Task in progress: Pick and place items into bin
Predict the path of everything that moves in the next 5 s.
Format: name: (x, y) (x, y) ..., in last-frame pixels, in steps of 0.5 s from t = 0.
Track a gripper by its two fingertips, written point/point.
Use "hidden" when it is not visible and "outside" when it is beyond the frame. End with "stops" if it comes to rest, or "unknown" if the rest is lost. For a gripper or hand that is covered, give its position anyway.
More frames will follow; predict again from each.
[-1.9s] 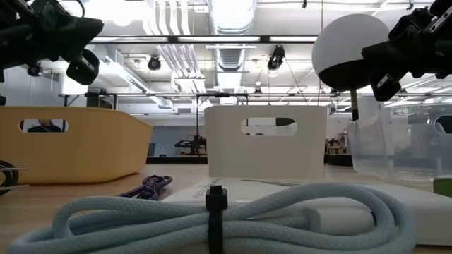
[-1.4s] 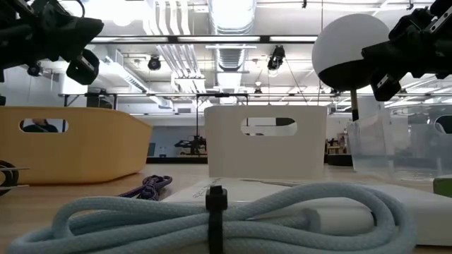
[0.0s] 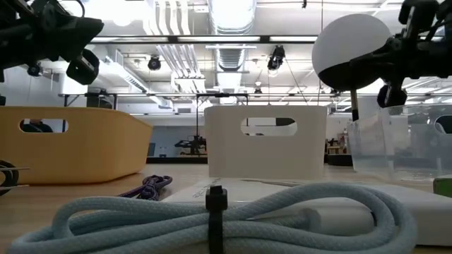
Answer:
black cable bundle: (2, 178) (2, 178) (2, 178) (2, 178) (2, 178) (2, 178) (2, 178) (2, 178) (2, 178) (6, 178) (12, 178)
robot's left gripper: (102, 28)/(102, 28) (102, 28)/(102, 27) outside (112, 37)/(112, 36) outside outside outside outside outside outside outside
robot's right gripper: (349, 63)/(349, 63) (346, 41)/(346, 41) (293, 12)/(293, 12) (259, 32)/(259, 32) (270, 56)/(270, 56) (269, 77)/(269, 77) (270, 88)/(270, 88) stops

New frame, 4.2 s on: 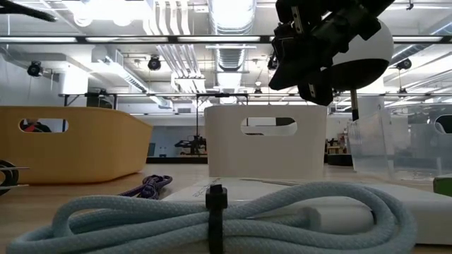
black cable bundle: (2, 178) (8, 178) (15, 178) (21, 178) stops
robot's right gripper: (269, 89)/(269, 89) (269, 89)/(269, 89) (267, 87)/(270, 93) (265, 81)/(272, 98) (264, 81)/(272, 99) (264, 82)/(272, 99) (264, 82)/(272, 99) (235, 31)/(239, 53) outside/(215, 13) (197, 1)/(201, 22) outside/(197, 6)

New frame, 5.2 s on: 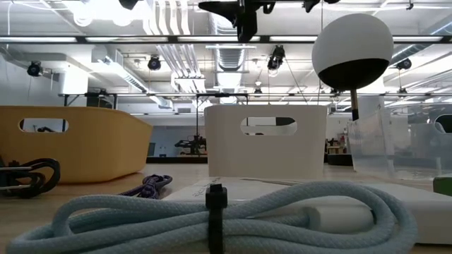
white charger block: hidden hidden hidden hidden hidden (223, 13) (273, 48) (273, 103) (267, 111) (263, 116) (262, 116)
robot's left gripper: outside outside outside outside outside (168, 19)/(169, 7) (146, 32)/(144, 15) (121, 50)/(119, 28) stops
robot's right gripper: outside/(196, 2) outside outside outside outside outside/(219, 20) (266, 38)/(267, 57) (267, 107)/(266, 114) (261, 112)/(258, 116) (260, 110)/(258, 114) (261, 109)/(253, 113)

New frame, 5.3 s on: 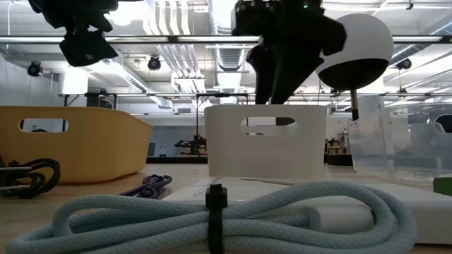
green plug adapter: (3, 178) (3, 178) (3, 178) (3, 178) (3, 178) (2, 177) (1, 163) (60, 135) (158, 103) (237, 78) hidden
robot's left gripper: (112, 50)/(107, 26) (67, 42)/(57, 21) outside outside outside outside outside (14, 106)/(10, 85) (222, 62)/(227, 46) (246, 90)/(248, 84) (244, 138)/(246, 135)
robot's right gripper: (273, 108)/(260, 107) (278, 90)/(277, 92) (353, 92)/(333, 89) (377, 87)/(350, 85) (373, 87)/(354, 85) (372, 87)/(354, 86) (372, 86)/(354, 86) (392, 79)/(369, 82) outside/(441, 62) outside outside

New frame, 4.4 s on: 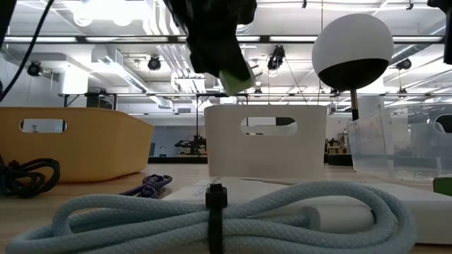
black cable bundle: (21, 178) (21, 178) (21, 178) (21, 178) (21, 178) (21, 178) (20, 178) (17, 179) (29, 148) (61, 68) hidden
robot's left gripper: (243, 83)/(245, 76) (243, 135)/(245, 132) (245, 136)/(248, 132) (223, 87)/(220, 72) (44, 65)/outside (41, 149)/outside (42, 167)/outside (41, 180)/outside (24, 171)/(20, 171) (68, 36)/(68, 35) (125, 61)/(125, 60)
robot's right gripper: outside outside outside outside (447, 62)/(430, 75) (439, 59)/(428, 75) (430, 56)/(421, 74) (428, 58)/(419, 74) (421, 60)/(414, 75) (421, 60)/(414, 75) (399, 63)/(401, 76)

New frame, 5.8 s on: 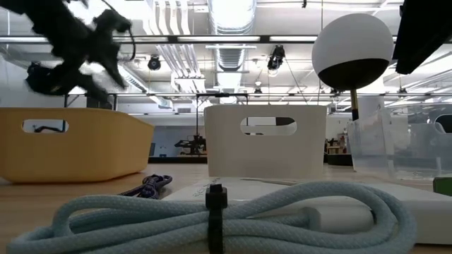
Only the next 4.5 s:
purple cable bundle: (145, 190) (145, 190) (145, 190) (145, 190) (145, 190) (141, 130) (138, 71) (118, 53) hidden hidden
robot's left gripper: (114, 92)/(126, 80) outside (161, 59)/(109, 60) (183, 149)/(146, 159) (164, 173)/(136, 181) (153, 187)/(129, 193) (130, 156)/(128, 157) (116, 45)/(116, 44) (89, 110)/(91, 108) (116, 65)/(124, 49)
robot's right gripper: (398, 64)/(401, 76) (404, 69)/(398, 78) (422, 70)/(412, 81) (423, 71)/(414, 81) (422, 71)/(415, 82) (420, 71)/(413, 81) (418, 70)/(414, 82) (401, 89)/(404, 93) (390, 90)/(397, 93) (391, 90)/(398, 94)

